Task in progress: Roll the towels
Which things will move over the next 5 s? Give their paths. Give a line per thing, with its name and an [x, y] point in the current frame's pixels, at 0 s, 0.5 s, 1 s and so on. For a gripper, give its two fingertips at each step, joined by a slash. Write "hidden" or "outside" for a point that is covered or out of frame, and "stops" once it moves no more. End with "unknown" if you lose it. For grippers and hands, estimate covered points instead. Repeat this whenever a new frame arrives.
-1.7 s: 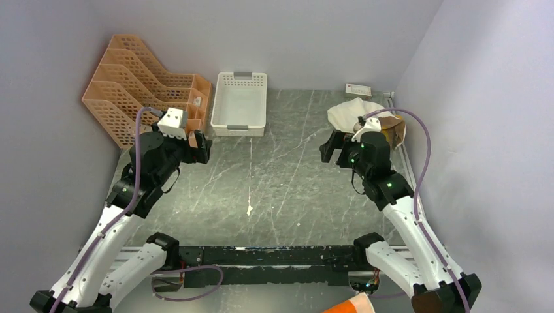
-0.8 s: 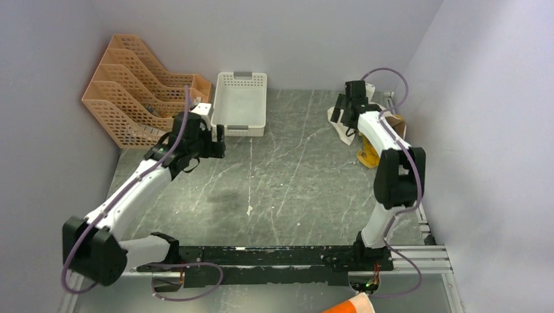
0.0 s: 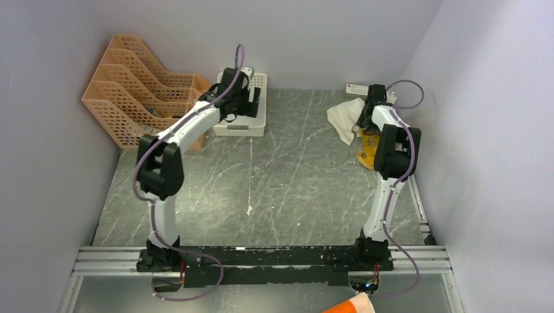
white plastic basket: [239, 105] [239, 105] [264, 111] [295, 118] [296, 118] [296, 118] [309, 118] [323, 118] [359, 120] [363, 122] [365, 124]
white towel: [352, 118] [275, 152] [248, 172] [235, 187] stops
yellow and brown bear towel: [379, 143] [315, 176] [291, 194] [277, 208] stops
robot's left gripper: [234, 106]/[256, 110] [250, 101]/[270, 106] [271, 112]/[288, 115] [320, 123]/[336, 131] [234, 44]/[258, 50] [218, 131]/[241, 135] [208, 152]/[230, 157] [206, 154]/[229, 158] [210, 154]/[232, 159] stops
robot's right gripper: [364, 129]/[380, 136] [298, 167]/[299, 167] [249, 219]/[261, 214] [264, 192]/[288, 186] [320, 129]/[345, 137] [319, 121]/[340, 125] [320, 125]/[328, 125] [342, 132]/[342, 132] [387, 131]/[387, 131] [382, 113]/[401, 120] [326, 110]/[345, 114]

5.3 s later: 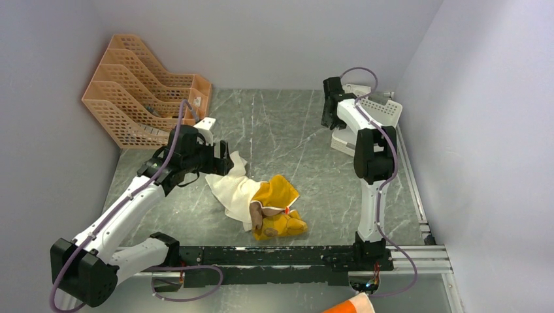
white plastic basket: [367, 125] [374, 123] [381, 125] stops
white towel: [235, 188] [235, 188] [235, 188] [235, 188] [231, 187] [221, 185] [211, 182] [201, 183] [199, 183] stops
yellow and brown bear towel: [277, 208] [277, 208] [277, 208] [277, 208] [279, 205] [283, 194] [288, 184] [289, 174] [285, 174] [281, 173] [280, 173]
robot's left gripper: [211, 159]/[233, 163] [213, 161]/[235, 165] [217, 164]/[238, 168] [213, 168]/[234, 170] [215, 185]/[235, 183] [232, 189]/[236, 188] [184, 158]/[188, 156] [160, 157]/[186, 148] [149, 138]/[176, 128] [177, 146]/[201, 140] [222, 173]/[240, 176]
robot's right gripper: [329, 126]/[338, 127] [344, 135]/[345, 135] [355, 136]/[374, 136] [304, 120]/[326, 117] [283, 188]/[299, 182] [287, 197]/[287, 197] [296, 148]/[296, 148] [271, 75]/[271, 75] [244, 75]/[244, 75] [327, 155]/[339, 156] [327, 161]/[345, 162]

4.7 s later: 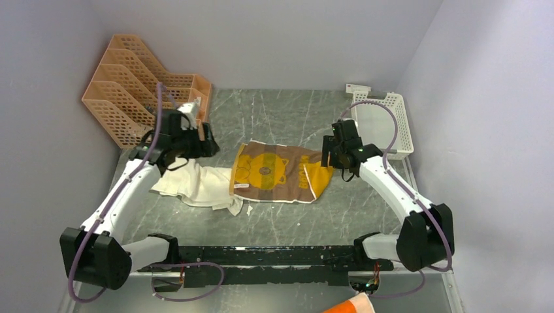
yellow and brown bear towel: [280, 173] [280, 173] [280, 173] [280, 173] [280, 173] [280, 173] [280, 171] [280, 166] [270, 158] [261, 148] [266, 136]
robot's left gripper: [199, 149]/[219, 148] [227, 187]/[245, 190] [223, 190]/[237, 192] [227, 189]/[235, 190] [228, 178]/[234, 179] [224, 178]/[239, 179] [227, 189]/[235, 190] [233, 189]/[234, 189] [214, 138]/[215, 138] [196, 132]/[196, 132] [181, 95]/[182, 95]
robot's right gripper: [326, 161]/[343, 163] [310, 174]/[327, 172] [301, 165]/[314, 162] [304, 163]/[310, 162] [307, 164]/[311, 163] [301, 167]/[311, 164] [304, 168]/[307, 168] [310, 165]/[310, 165] [322, 130]/[323, 130] [323, 144]/[323, 144] [355, 102]/[355, 102]

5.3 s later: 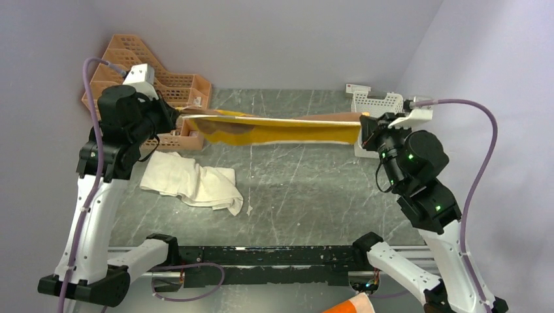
yellow and brown bear towel: [270, 128] [271, 142] [275, 141] [280, 133] stops
robot's left gripper: [176, 111]/[176, 111] [198, 126]/[199, 126] [215, 94]/[229, 91] [212, 94]/[224, 93] [222, 109]/[229, 109] [219, 120]/[226, 119] [218, 121]/[225, 120] [217, 117]/[224, 116] [216, 120]/[225, 118] [219, 119]/[229, 117] [225, 113]/[230, 112]
robot's right gripper: [362, 115]/[362, 115] [332, 121]/[332, 121] [329, 99]/[333, 101] [320, 89]/[338, 94] [322, 100]/[338, 101] [323, 105]/[336, 104] [323, 102]/[333, 102] [322, 100]/[328, 100] [327, 102]/[327, 102] [333, 105]/[333, 105] [333, 106]/[333, 106]

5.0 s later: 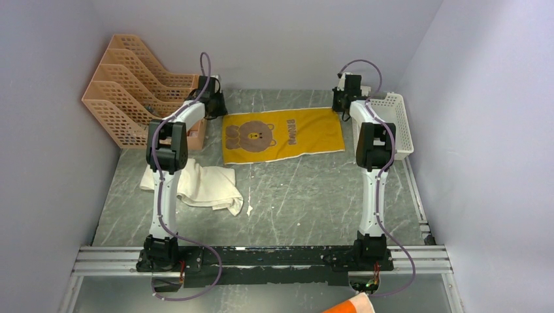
yellow and brown bear towel: [283, 135] [283, 134] [281, 112] [277, 116] [277, 118] [276, 115] [276, 115] [276, 116] [276, 114] [275, 111] [274, 109]
robot's left gripper: [225, 113]/[229, 113] [228, 110]/[228, 110] [220, 86]/[221, 86] [220, 89]/[220, 89] [218, 100]/[218, 100] [215, 78]/[216, 78] [217, 90]/[218, 90] [218, 92]/[218, 92] [214, 84]/[214, 84] [214, 73]/[214, 73] [209, 85]/[210, 86]
robot's right gripper: [333, 106]/[333, 106] [336, 103]/[336, 103] [339, 80]/[339, 80] [337, 100]/[337, 100] [339, 92]/[339, 92] [335, 84]/[335, 84] [330, 93]/[330, 93] [328, 83]/[328, 83] [333, 89]/[333, 89] [335, 83]/[335, 83] [338, 87]/[338, 87]

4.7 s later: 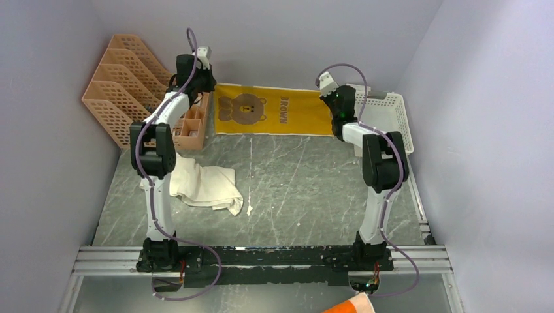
yellow and brown bear towel: [275, 110] [273, 108] [268, 135] [272, 133] [275, 127] [275, 133] [275, 138] stops
robot's left gripper: [214, 80]/[215, 81] [198, 74]/[198, 74] [200, 90]/[200, 90] [223, 94]/[223, 94] [220, 93]/[220, 93] [215, 118]/[215, 118] [215, 124]/[216, 124] [205, 110]/[225, 113] [255, 114]/[272, 119] [274, 127]/[289, 129] [269, 130]/[284, 131]
robot's right gripper: [335, 90]/[335, 90] [348, 79]/[348, 79] [341, 111]/[341, 111] [334, 108]/[334, 108] [337, 100]/[337, 100] [338, 124]/[338, 124] [338, 128]/[338, 128] [332, 126]/[347, 121] [319, 118]/[341, 117] [331, 125]/[346, 134] [322, 141]/[334, 156]

